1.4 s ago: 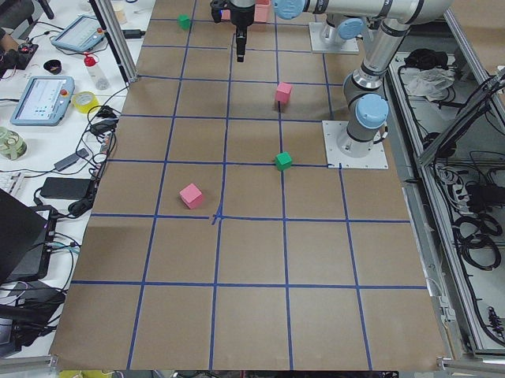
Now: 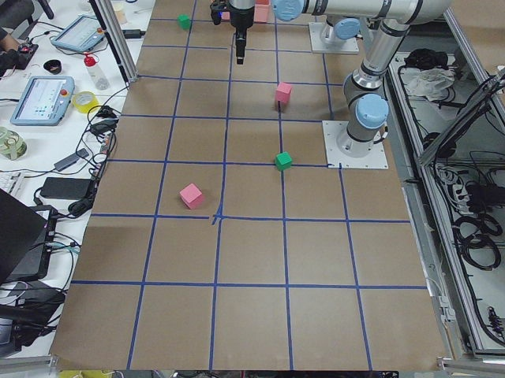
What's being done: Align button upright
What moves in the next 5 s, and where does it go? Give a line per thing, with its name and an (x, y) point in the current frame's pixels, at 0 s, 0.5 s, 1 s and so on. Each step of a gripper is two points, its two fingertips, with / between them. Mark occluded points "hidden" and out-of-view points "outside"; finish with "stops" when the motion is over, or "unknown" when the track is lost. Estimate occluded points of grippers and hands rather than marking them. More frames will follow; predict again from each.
robot's left gripper: (240, 65)/(241, 49) (237, 65)/(238, 49) (236, 67)/(237, 51) (240, 76)/(241, 61) (242, 77)/(242, 62) (241, 76)/(242, 61) (241, 75)/(241, 60) (241, 74)/(241, 58) (242, 73)/(243, 57) (242, 72)/(244, 56) (245, 70)/(247, 54)
robot's right gripper: outside outside outside outside outside outside (241, 0)/outside (239, 4)/outside (239, 5)/outside (240, 7)/outside (241, 8)/(239, 0)

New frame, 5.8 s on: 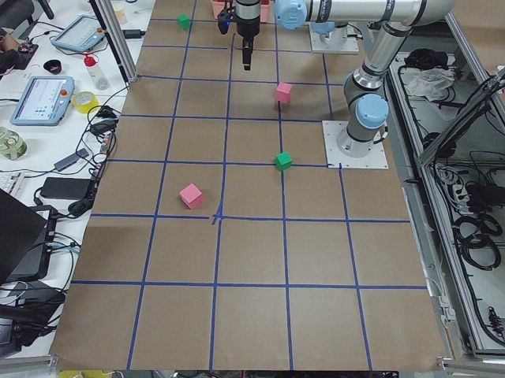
robot's right gripper: (245, 10)/(243, 2) (246, 11)/(244, 2) (248, 10)/(245, 1) (245, 10)/(243, 1) (244, 12)/(242, 3) (244, 12)/(242, 4) (244, 12)/(243, 4) (243, 10)/(243, 7) (243, 9)/(242, 5) outside outside

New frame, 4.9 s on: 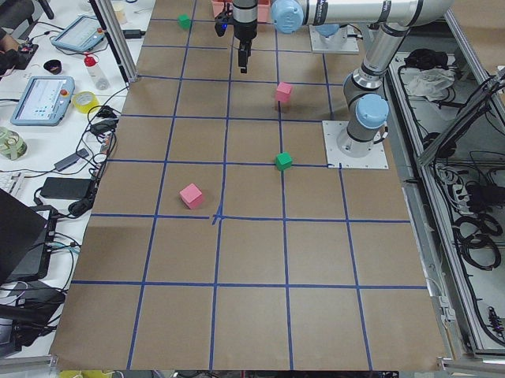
robot's left gripper: (244, 74)/(247, 58) (235, 73)/(238, 58) (237, 77)/(239, 61) (238, 77)/(240, 60) (238, 78)/(239, 62) (237, 79)/(239, 62) (236, 81)/(238, 65) (237, 84)/(239, 67) (237, 82)/(238, 66) (237, 83)/(239, 66) (240, 87)/(241, 70)
robot's right gripper: outside outside (225, 29)/(226, 24) (229, 59)/(230, 54) (234, 77)/(234, 72) (231, 78)/(231, 73) (228, 81)/(229, 76) (230, 82)/(231, 77) (233, 83)/(233, 78) (232, 84)/(234, 76) (231, 61)/(231, 51)

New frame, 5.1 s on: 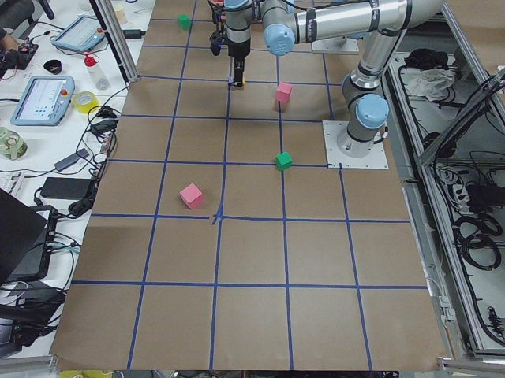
robot's left gripper: (240, 87)/(241, 70) (235, 87)/(236, 70) (234, 78)/(236, 63) (238, 82)/(240, 68) (240, 86)/(242, 72) (240, 89)/(241, 75) (238, 90)/(239, 77) (236, 90)/(238, 76) (235, 88)/(237, 79) (233, 85)/(233, 79) (228, 76)/(226, 70)
robot's right gripper: (231, 55)/(232, 44) (242, 14)/(243, 3) outside outside stops

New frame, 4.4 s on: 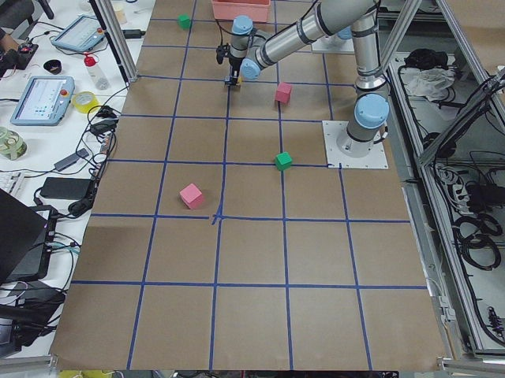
yellow-capped black push button: (234, 80) hidden hidden hidden hidden (236, 65) (237, 66) (239, 70) (241, 74) stops
robot's left gripper: (233, 85)/(234, 79) (229, 78)/(228, 72) (225, 74)/(220, 68) (224, 66)/(217, 62) (232, 68)/(224, 65) (237, 65)/(229, 64) (243, 70)/(235, 69) (245, 73)/(238, 72) (246, 75)/(238, 74) (248, 77)/(234, 74) (241, 82)/(225, 78)

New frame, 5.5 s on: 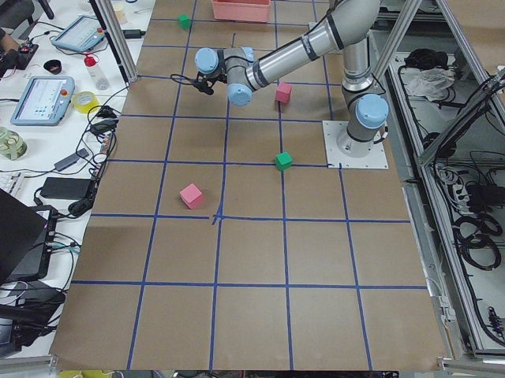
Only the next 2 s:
robot's left gripper: (225, 82)/(208, 72) (217, 87)/(203, 72) (219, 93)/(213, 75) (229, 83)/(228, 67) (237, 69)/(236, 52)

